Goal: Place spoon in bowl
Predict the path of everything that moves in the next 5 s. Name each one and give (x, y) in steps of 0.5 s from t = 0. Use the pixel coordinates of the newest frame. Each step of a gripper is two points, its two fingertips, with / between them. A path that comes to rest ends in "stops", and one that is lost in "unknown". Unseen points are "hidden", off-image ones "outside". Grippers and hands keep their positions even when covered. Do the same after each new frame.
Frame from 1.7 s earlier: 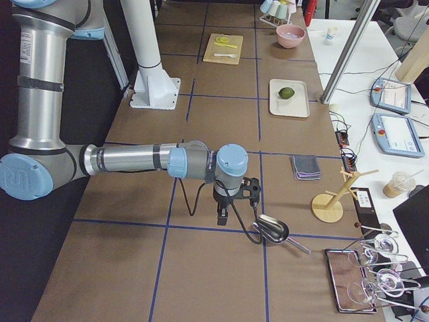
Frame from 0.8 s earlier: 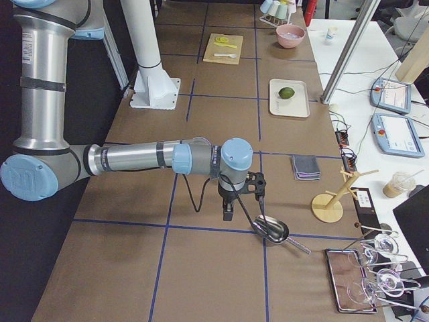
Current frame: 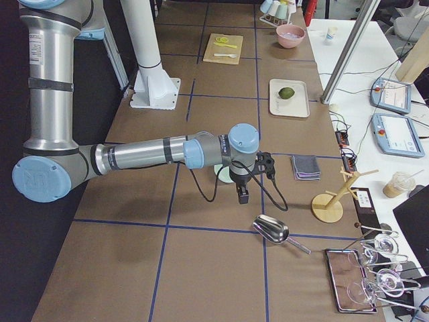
light green bowl: (229, 172) (229, 172) (229, 172) (229, 172) (230, 168) (232, 144) (234, 116) (235, 95) (232, 92) stops
robot's right gripper: (237, 180)/(241, 202) (236, 166)/(241, 185) (237, 167)/(240, 184) (233, 174)/(236, 188) (232, 176)/(233, 177) (236, 155)/(236, 156) (238, 121)/(237, 121) (231, 99)/(231, 99) (227, 99)/(227, 100) (233, 91)/(230, 99) (248, 89)/(245, 102)

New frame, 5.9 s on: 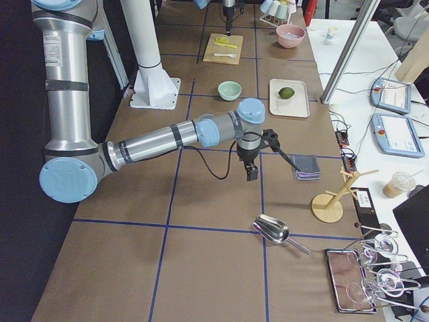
white plastic spoon: (225, 55) (225, 55) (225, 55) (225, 55) (225, 55) (225, 55) (226, 59) (226, 66) (226, 73) (225, 80) (224, 85)
robot's left gripper: (233, 29)/(231, 35) (223, 46)/(221, 53) (223, 53)/(222, 59) (224, 54)/(223, 59) (224, 55)/(223, 58) (224, 55)/(223, 58) (226, 54)/(226, 55) (230, 59)/(229, 61) (227, 70)/(225, 72) (222, 81)/(220, 82) (222, 84)/(221, 86)
robot's right gripper: (243, 160)/(250, 178) (233, 177)/(241, 197) stops

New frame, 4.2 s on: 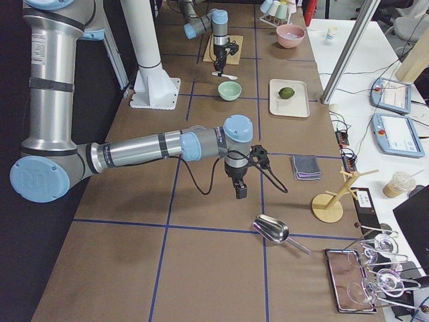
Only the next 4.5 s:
white plastic spoon: (225, 76) (224, 82) (224, 86) stops
robot's left gripper: (223, 76)/(222, 77) (222, 83)/(221, 84) (223, 83)/(220, 86) (228, 68)/(223, 76) (238, 36)/(233, 43) (242, 7)/(240, 15) outside/(241, 1) outside stops
robot's right gripper: (231, 177)/(239, 197) (231, 178)/(239, 197) (231, 178)/(239, 197) (231, 178)/(239, 198) (229, 185)/(236, 205) (228, 191)/(233, 213) stops

